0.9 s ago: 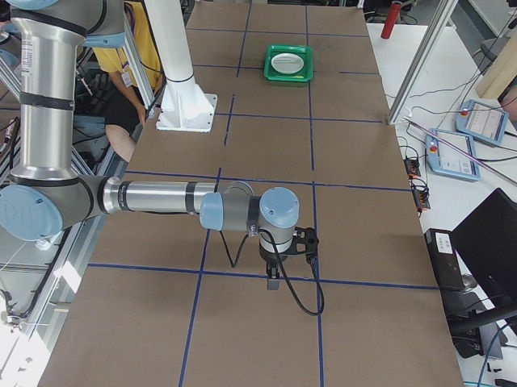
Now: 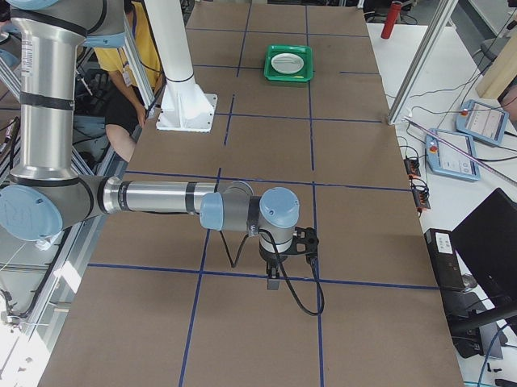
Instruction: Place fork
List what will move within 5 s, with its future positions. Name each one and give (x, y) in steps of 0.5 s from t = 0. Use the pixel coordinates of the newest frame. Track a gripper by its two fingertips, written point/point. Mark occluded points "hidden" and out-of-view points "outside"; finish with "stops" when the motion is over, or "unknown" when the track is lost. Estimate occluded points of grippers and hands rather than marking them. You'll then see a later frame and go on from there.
pale plastic fork: (288, 62) (288, 62) (288, 62) (288, 62) (288, 62) (288, 62) (288, 62) (289, 60) (290, 59) (293, 53) (294, 50)
right gripper: outside outside outside (292, 48)/(292, 46) (290, 56)/(290, 54) (288, 62)/(288, 60) (287, 65)/(287, 62) (289, 62)/(289, 60) (290, 60)/(290, 59) (293, 55)/(293, 53) (294, 52)/(294, 50)

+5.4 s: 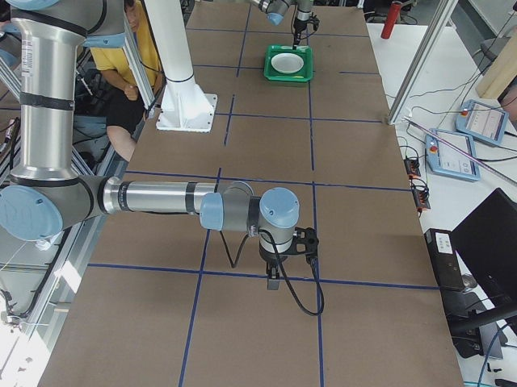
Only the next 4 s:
right gripper: (294, 50)/(294, 48) (295, 52)/(295, 51) (295, 53)/(295, 51) (302, 33)/(302, 30) outside outside outside outside outside

